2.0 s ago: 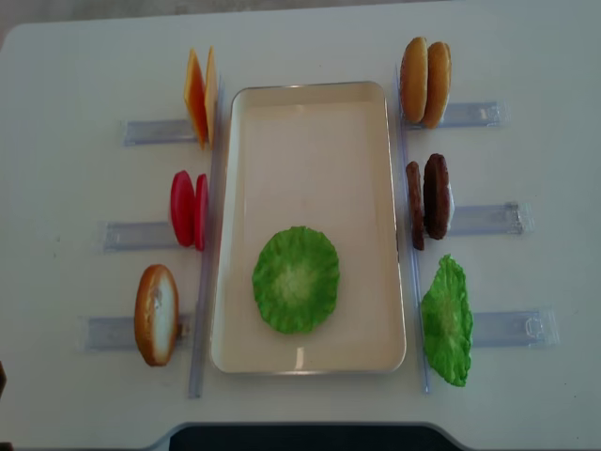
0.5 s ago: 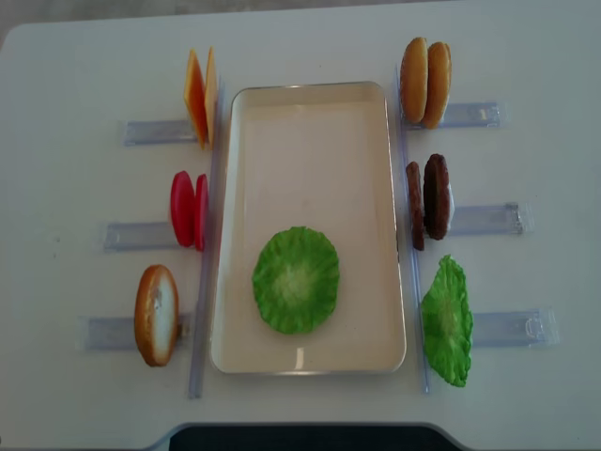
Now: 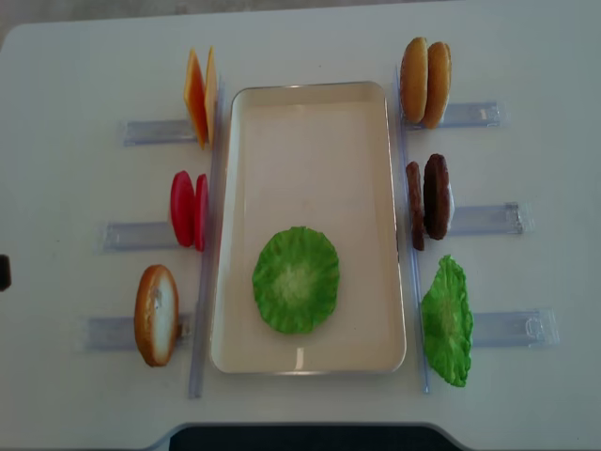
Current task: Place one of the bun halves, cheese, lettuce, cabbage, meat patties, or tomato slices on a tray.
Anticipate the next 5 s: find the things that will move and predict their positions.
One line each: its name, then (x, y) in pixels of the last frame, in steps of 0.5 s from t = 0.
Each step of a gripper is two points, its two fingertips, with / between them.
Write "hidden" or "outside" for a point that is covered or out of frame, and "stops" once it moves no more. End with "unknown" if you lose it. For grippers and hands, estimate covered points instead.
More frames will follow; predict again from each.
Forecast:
black robot gripper: outside (7, 158)/(42, 151) (37, 134)/(69, 126) (81, 126)/(112, 120) (134, 134)/(166, 129) (147, 140)/(179, 134) (161, 153)/(193, 149) (171, 167)/(202, 166) (176, 189)/(207, 191) (175, 208)/(206, 210) (179, 206)/(209, 209)

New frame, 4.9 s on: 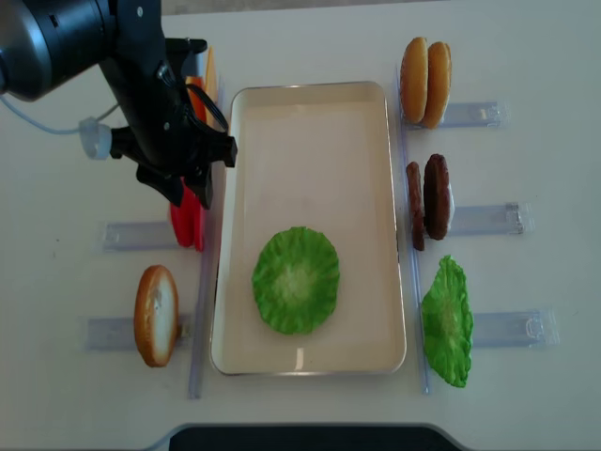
red tomato slice: (201, 212) (201, 212) (201, 212) (201, 212) (199, 212) (192, 203) (167, 184) (130, 234) (185, 231) (256, 216) (291, 221)
black robot gripper: (178, 206)/(208, 209) (181, 206)/(210, 209) (183, 209)/(212, 211) (187, 212)/(214, 215) (198, 215)/(204, 214) (189, 203)/(194, 201) (163, 186)/(169, 182) (127, 233)/(131, 229) (179, 231)/(180, 232) (248, 218)/(245, 223) (281, 224)/(277, 227)

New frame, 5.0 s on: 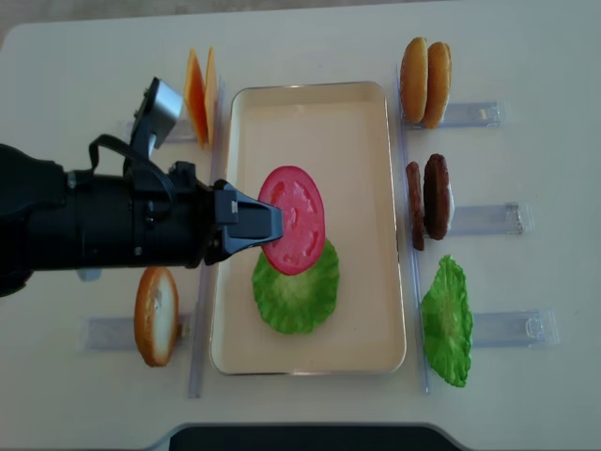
red tomato slice: (291, 221) (308, 236) (312, 268) (311, 270) (309, 272) (306, 276) stops
black robot gripper: (281, 224)/(277, 227) (300, 236)/(296, 240) (304, 266)/(300, 270) (307, 267)/(300, 271) (309, 265)/(293, 276) (284, 256)/(259, 275) (219, 230)/(196, 244) (112, 202)/(94, 205) (46, 190)/(31, 193) (25, 202)/(10, 205) (9, 298)/(3, 345)

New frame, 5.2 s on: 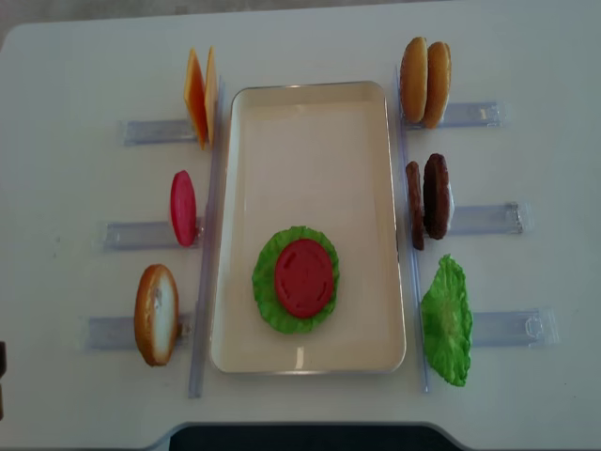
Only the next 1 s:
black robot gripper: (4, 345)/(2, 414) (10, 380)/(12, 448) (7, 356)/(14, 430)

